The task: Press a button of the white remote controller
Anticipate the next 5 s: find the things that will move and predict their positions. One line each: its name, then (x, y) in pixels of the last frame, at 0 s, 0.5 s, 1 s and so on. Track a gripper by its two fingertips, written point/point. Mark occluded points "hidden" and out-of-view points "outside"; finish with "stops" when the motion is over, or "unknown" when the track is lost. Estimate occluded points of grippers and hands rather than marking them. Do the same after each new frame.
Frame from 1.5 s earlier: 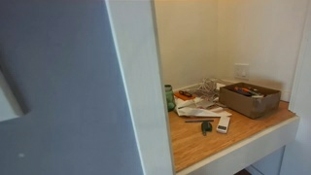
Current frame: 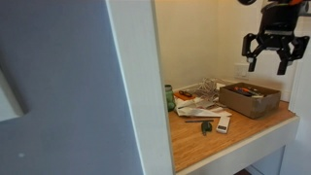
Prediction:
gripper: (281, 75)/(252, 72) (245, 92)/(237, 90) (235, 101)/(234, 101) (235, 103)/(235, 103) (236, 109)/(235, 109) (234, 118)/(234, 118) (232, 122)/(231, 121) (228, 124)/(228, 124) (225, 125)/(225, 125) stops

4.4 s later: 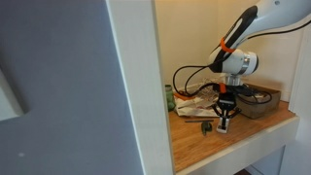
gripper: (224, 126)/(224, 126) (223, 126)/(223, 126) (224, 126)/(224, 126) (225, 126)/(224, 126) (223, 124)/(223, 124) (220, 114)/(219, 114) (227, 106)/(215, 104) (239, 91)/(221, 92) (241, 86)/(223, 88) (243, 90)/(225, 93) (243, 90)/(225, 93)

